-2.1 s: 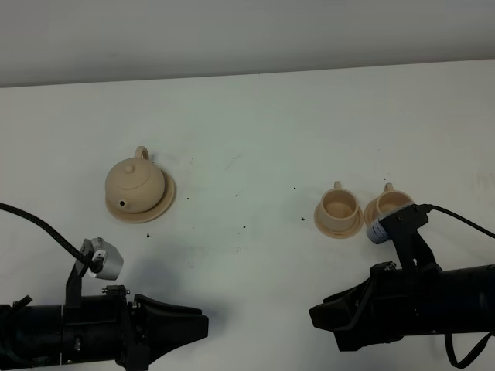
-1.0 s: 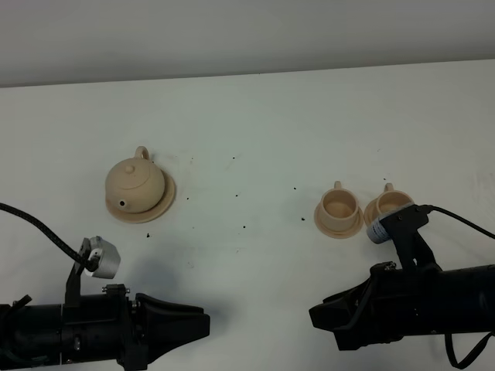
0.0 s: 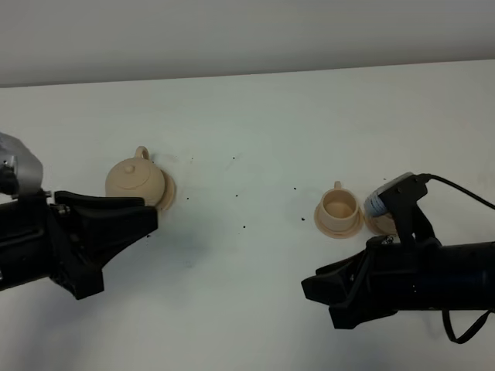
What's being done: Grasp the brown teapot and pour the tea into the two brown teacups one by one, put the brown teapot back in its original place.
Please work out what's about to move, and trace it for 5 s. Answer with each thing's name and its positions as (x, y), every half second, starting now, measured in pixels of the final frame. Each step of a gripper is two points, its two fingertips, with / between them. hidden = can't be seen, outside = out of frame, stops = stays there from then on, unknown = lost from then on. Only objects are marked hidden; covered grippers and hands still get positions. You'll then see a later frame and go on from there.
left gripper: (157, 219)/(144, 206) (118, 224)/(101, 215) (117, 223)/(101, 214) (116, 222)/(100, 214) (118, 217)/(103, 209) (128, 198)/(115, 192) (138, 179)/(127, 176) (161, 144)/(161, 139) (157, 145)/(172, 142) (144, 142)/(166, 143) (131, 144)/(157, 146)
right gripper: (303, 289)/(317, 277) (374, 281)/(391, 265) outside outside outside outside outside outside outside outside outside

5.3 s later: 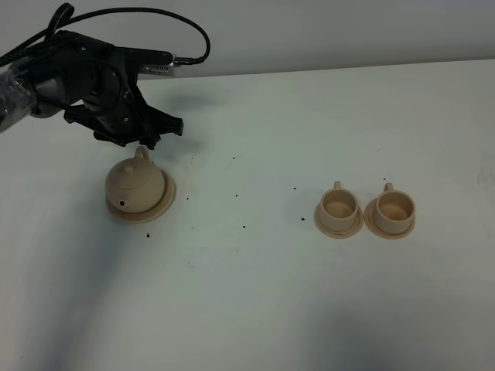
brown teapot: (135, 184) (134, 184) (127, 187) (118, 194) (118, 202) stops
large brown saucer: (141, 195) (140, 195) (133, 197) (124, 202) (123, 212) stops
left gripper: (123, 145)/(152, 148) (117, 153)/(146, 155) (97, 160)/(127, 160) (68, 172)/(99, 172) (56, 191)/(89, 192) (55, 198)/(87, 200) (75, 194)/(96, 190) (95, 190)/(106, 181) (93, 197)/(98, 182) (67, 215)/(73, 195) (73, 217)/(78, 198)

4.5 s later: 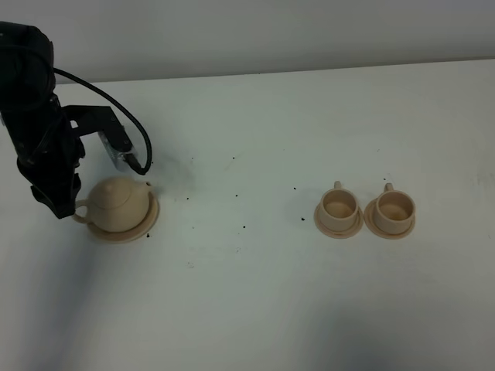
brown teapot: (117, 204) (117, 204) (117, 204) (117, 204) (118, 204) (120, 202) (121, 201) (124, 199) (127, 198) (136, 186) (148, 177)
large brown saucer: (122, 213) (122, 213) (122, 213) (122, 213) (123, 213) (125, 211) (127, 209) (129, 208) (131, 207) (137, 205) (137, 205)
left gripper: (66, 216)/(72, 196) (74, 217)/(78, 198) (78, 217)/(82, 199) (83, 219)/(86, 202) (86, 218)/(87, 206) (86, 216)/(87, 208) (86, 213)/(87, 206) (88, 212)/(88, 206) (90, 211)/(91, 204) (99, 200)/(100, 193) (112, 188)/(112, 182)

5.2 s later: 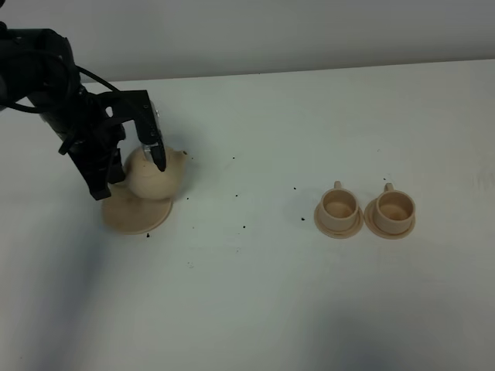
brown teapot: (153, 172) (197, 163) (240, 154) (284, 145) (298, 155) (299, 157) (301, 158) (303, 158) (304, 158) (306, 158) (309, 159)
left gripper: (118, 182)/(118, 176) (162, 174)/(162, 168) (206, 165)/(206, 159) (250, 156)/(250, 150) (266, 158)/(267, 152) (268, 154)/(270, 148) (271, 150)/(274, 144) (274, 147)/(277, 142) (276, 145)/(280, 140) (279, 142)/(283, 138) (283, 142)/(286, 137)

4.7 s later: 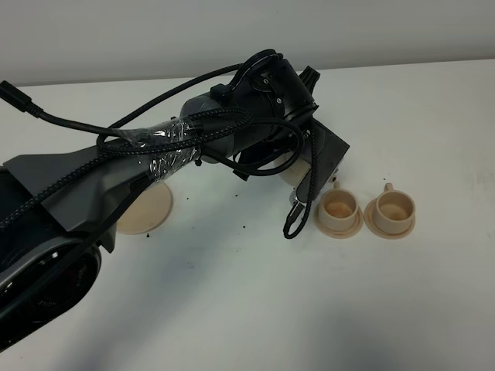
brown teapot: (306, 158) (311, 160) (312, 159) (312, 158) (312, 157) (312, 156) (314, 154) (320, 149) (323, 145) (325, 141) (326, 140)
left gripper: (279, 142)/(283, 138) (284, 141)/(288, 137) (287, 138)/(291, 134) (289, 136)/(293, 131) (291, 133)/(296, 129) (293, 131)/(298, 127) (296, 128)/(300, 124) (302, 124)/(307, 120) (305, 120)/(310, 117) (308, 116)/(313, 112) (309, 115)/(313, 111)

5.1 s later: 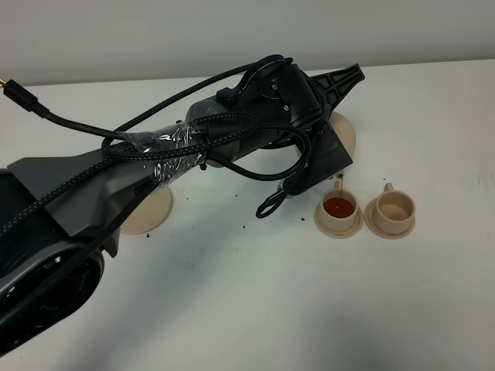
brown teapot: (326, 140) (326, 140) (326, 140) (325, 138) (326, 141) (321, 150) (309, 161) (296, 171) (304, 166) (342, 143) (371, 141)
left gripper: (309, 115)/(313, 111) (309, 115)/(313, 111) (309, 115)/(313, 111) (309, 114)/(313, 110) (308, 117)/(313, 113) (298, 129)/(302, 126) (281, 145)/(286, 141) (266, 159)/(269, 154) (271, 158)/(274, 153) (309, 137)/(312, 131) (340, 131)/(343, 126)

